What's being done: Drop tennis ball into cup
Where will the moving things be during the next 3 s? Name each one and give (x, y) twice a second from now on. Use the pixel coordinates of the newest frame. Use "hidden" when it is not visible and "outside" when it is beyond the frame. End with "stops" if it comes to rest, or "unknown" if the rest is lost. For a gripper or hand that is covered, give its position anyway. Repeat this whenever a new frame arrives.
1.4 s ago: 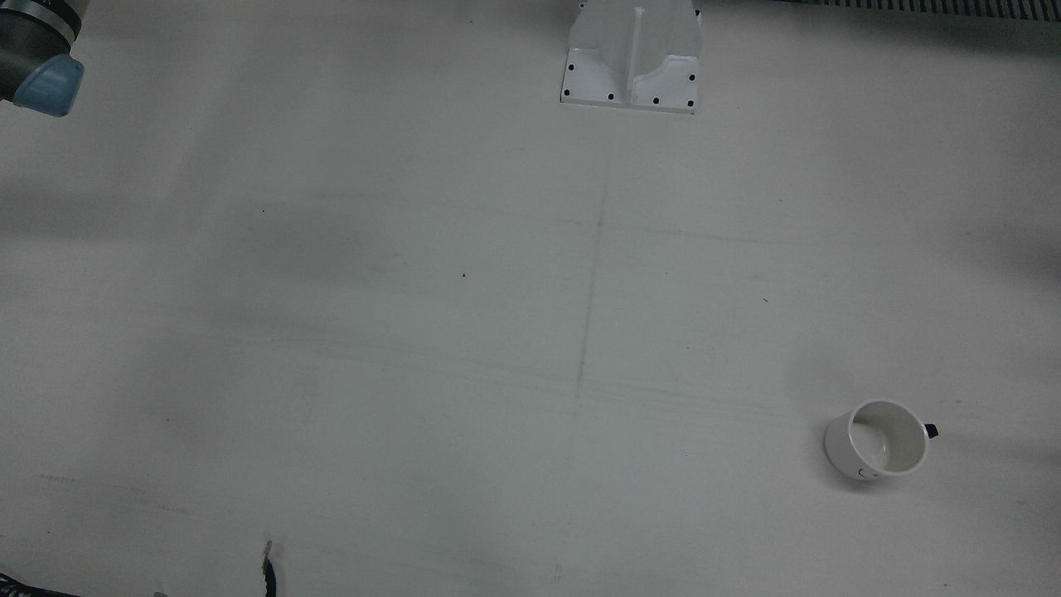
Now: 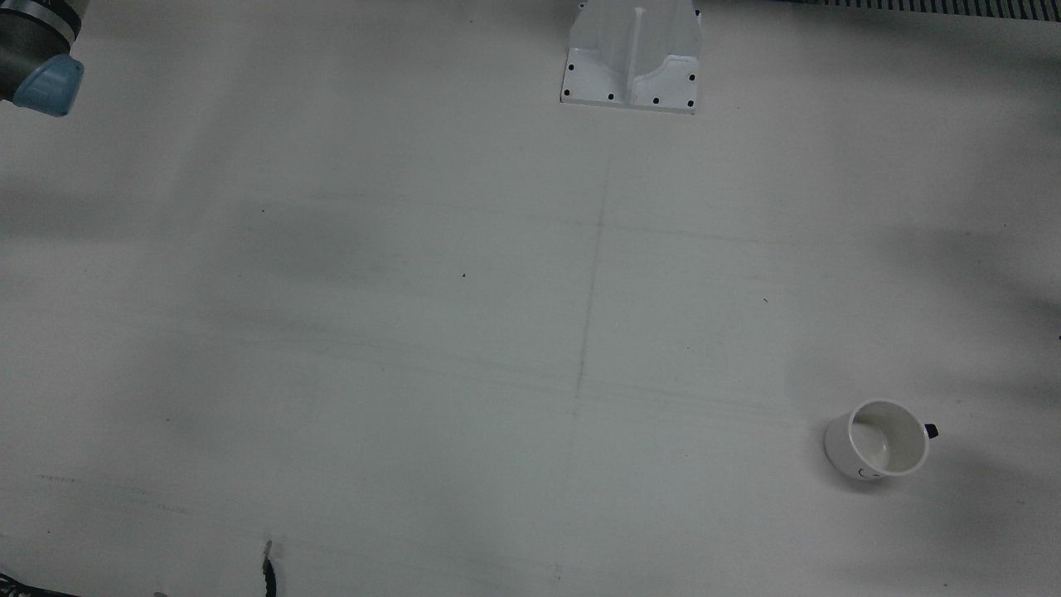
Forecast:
yellow tennis ball: hidden hidden hidden (913, 411) (905, 423) (891, 428) (876, 432)

